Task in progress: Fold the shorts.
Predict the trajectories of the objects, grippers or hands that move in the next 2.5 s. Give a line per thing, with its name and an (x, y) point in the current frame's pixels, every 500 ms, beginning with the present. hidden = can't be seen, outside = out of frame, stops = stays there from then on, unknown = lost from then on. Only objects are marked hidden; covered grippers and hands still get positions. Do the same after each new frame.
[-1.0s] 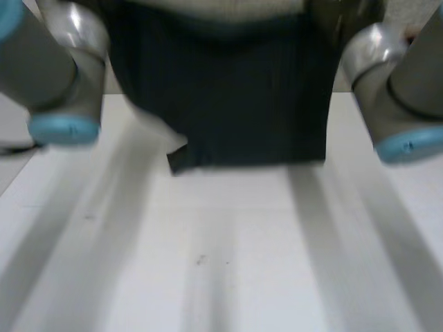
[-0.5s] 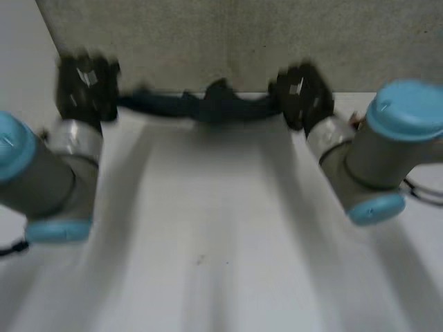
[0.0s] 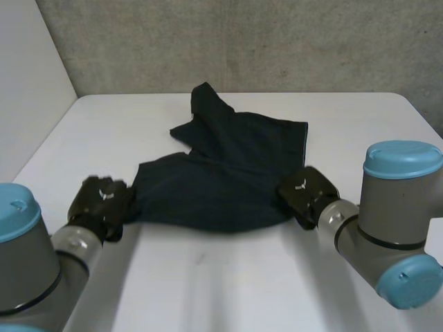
dark shorts: (223, 172) (220, 195) (218, 218) (217, 227) stops
robot's left hand: (103, 212) (127, 235) (160, 151) (172, 156) (136, 155) (142, 151)
robot's right hand: (314, 202) (338, 263) (336, 256) (336, 257) (336, 254) (337, 251)

